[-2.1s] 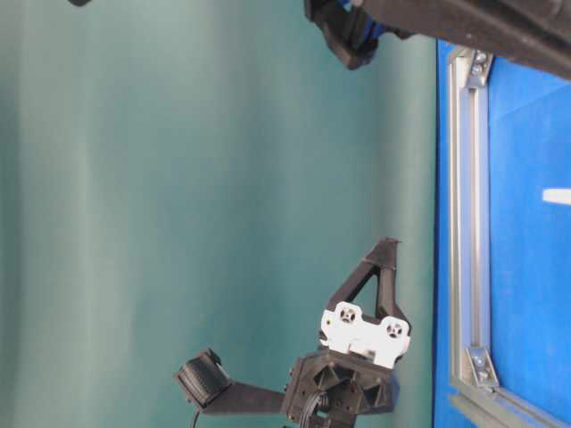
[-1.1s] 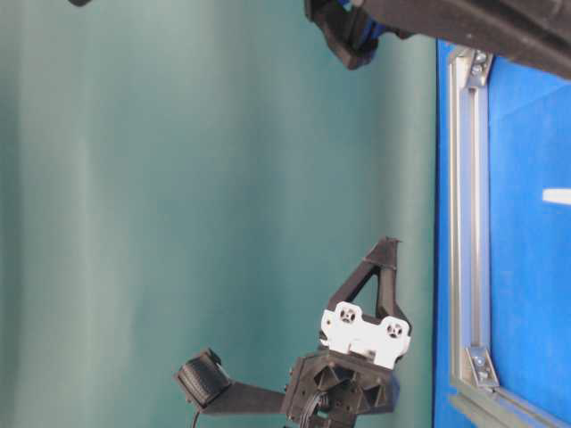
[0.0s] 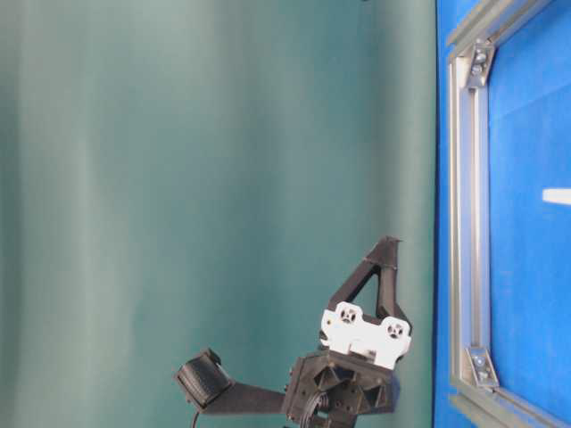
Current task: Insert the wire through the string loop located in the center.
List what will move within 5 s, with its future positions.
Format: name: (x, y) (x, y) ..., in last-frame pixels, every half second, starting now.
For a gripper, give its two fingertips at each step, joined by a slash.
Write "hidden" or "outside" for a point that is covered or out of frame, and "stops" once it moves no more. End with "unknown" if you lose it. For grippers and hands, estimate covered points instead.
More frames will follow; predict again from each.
black USB cable: hidden hidden (564, 94) (563, 94) (563, 95) (562, 96) (563, 106) (563, 117) (566, 144) (568, 200) (567, 254)
right gripper: outside outside (558, 33)/(564, 29) (558, 34)/(563, 30) (557, 35)/(562, 31) (556, 36)/(561, 32) (557, 44)/(562, 40) (559, 54)/(564, 50) (563, 84)/(568, 80) (569, 141)/(569, 137) (569, 185)/(569, 181)

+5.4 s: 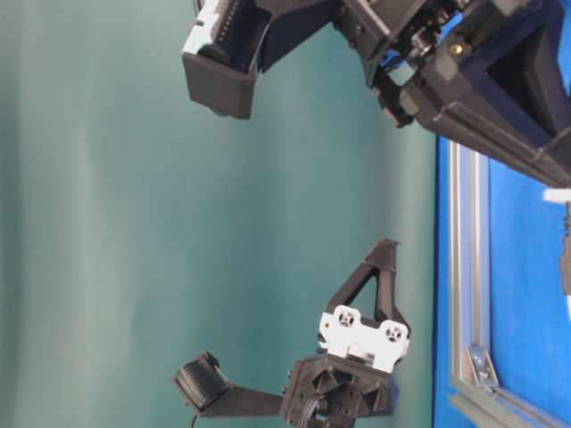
left gripper: (395, 241)/(398, 243) (414, 237)/(418, 239) (452, 245)/(458, 247) (490, 252)/(498, 255) (513, 258)/(540, 266) (535, 264)/(569, 280) (559, 268)/(569, 290) (561, 269)/(569, 291) (562, 269)/(569, 291) (565, 269)/(569, 286) (569, 270)/(569, 276)

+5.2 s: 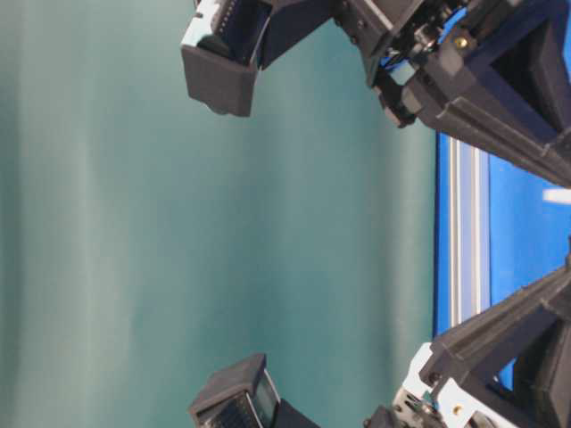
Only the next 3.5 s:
black USB cable: (569, 250) (569, 250) (566, 276) hidden hidden hidden hidden hidden
left gripper: (569, 270)/(569, 274) (569, 270)/(569, 274) (569, 377)/(569, 381) outside outside outside outside outside
right gripper: (569, 185)/(569, 178) (569, 185)/(569, 154) (530, 144)/(569, 97) (525, 137)/(569, 87) (515, 149)/(569, 102) (512, 151)/(569, 107) (513, 148)/(569, 103) (444, 138)/(498, 84)

